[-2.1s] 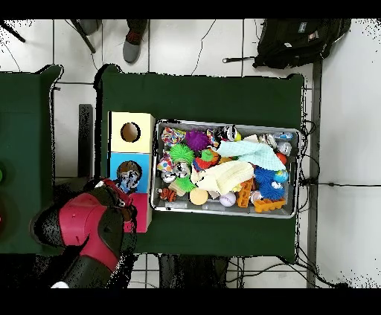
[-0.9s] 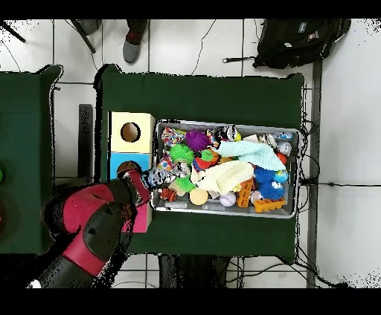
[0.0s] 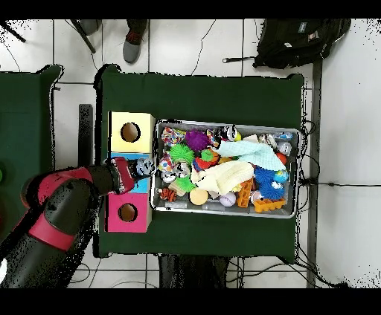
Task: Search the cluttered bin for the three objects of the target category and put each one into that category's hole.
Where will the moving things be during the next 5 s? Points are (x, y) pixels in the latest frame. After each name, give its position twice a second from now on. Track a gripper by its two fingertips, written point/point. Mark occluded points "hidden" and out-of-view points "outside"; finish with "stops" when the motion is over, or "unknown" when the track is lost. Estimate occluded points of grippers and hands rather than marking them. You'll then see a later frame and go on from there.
crushed silver-blue can: (146, 166) (137, 161) (135, 160) (133, 162) (126, 165) (123, 169) (123, 172) (128, 175) (131, 175) stops
gripper: (149, 163)/(153, 172) (141, 158)/(145, 167) (140, 157)/(143, 166) (139, 158)/(142, 167) (130, 161)/(134, 170) (126, 164)/(130, 173) (126, 168)/(130, 177) (132, 171)/(135, 180) (136, 171)/(140, 180) stops

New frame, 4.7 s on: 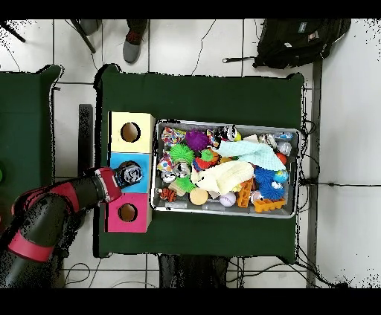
crushed silver-blue can: (132, 174) (133, 174) (129, 176) (126, 178) (125, 178) (129, 174) (131, 174) (131, 174) (127, 175) (127, 175) hidden
gripper: (136, 169)/(140, 179) (136, 170)/(140, 179) (136, 172)/(140, 181) (129, 174)/(133, 183) (128, 173)/(133, 184) (130, 170)/(136, 181) (132, 169)/(137, 181) (135, 171)/(140, 183) (133, 170)/(139, 182) (136, 163)/(142, 176) (186, 138)/(191, 151)

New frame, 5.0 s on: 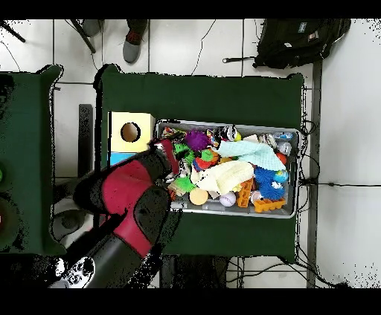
gripper: (188, 138)/(193, 151) (233, 138)/(237, 152) (255, 136)/(258, 149) (255, 130)/(258, 142) (254, 119)/(257, 131) (263, 108)/(267, 121) (271, 102)/(276, 114) (272, 98)/(278, 109) (267, 103)/(273, 113) (263, 102)/(269, 112) (254, 119)/(260, 127)

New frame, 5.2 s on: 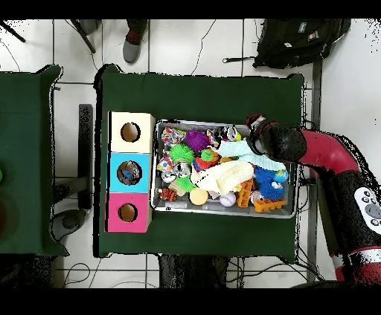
gripper: (252, 121)/(259, 129) (256, 122)/(263, 131) (261, 122)/(268, 130) (254, 127)/(261, 135) (244, 134)/(251, 142) (245, 134)/(251, 142) (245, 134)/(251, 143) (243, 136)/(249, 144) (237, 143)/(245, 151) (238, 148)/(245, 155) (237, 149)/(244, 157)

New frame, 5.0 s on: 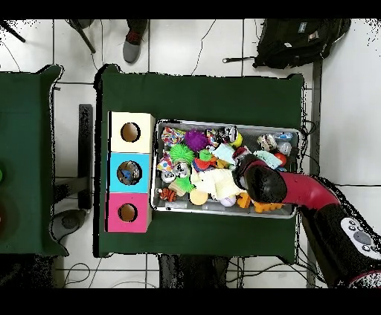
light blue cloth: (246, 158) (245, 159) (241, 161) (238, 163) (237, 163) (236, 166) (235, 168) stops
gripper: (237, 149)/(244, 157) (237, 151)/(243, 159) (230, 158)/(235, 166) (224, 164)/(229, 173) (224, 166)/(229, 175) (226, 169)/(232, 178) (238, 174)/(244, 183) (256, 167)/(262, 177) (270, 160)/(277, 170) (273, 155)/(279, 165) (274, 155)/(280, 164)

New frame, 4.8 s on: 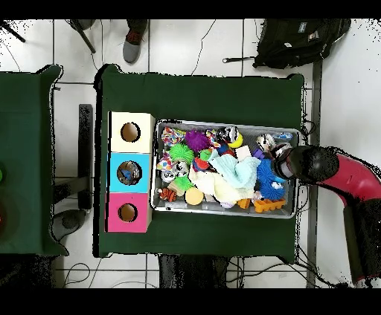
crushed silver-gold can: (266, 142) (262, 142) (259, 142) stops
gripper: (274, 155)/(280, 164) (272, 155)/(278, 164) (266, 154)/(271, 162) (269, 157)/(271, 160) (270, 160)/(270, 160) (262, 165)/(262, 165) (262, 163)/(262, 163) (272, 153)/(272, 153) (291, 143)/(291, 143) (297, 137)/(297, 137) (291, 131)/(291, 131)

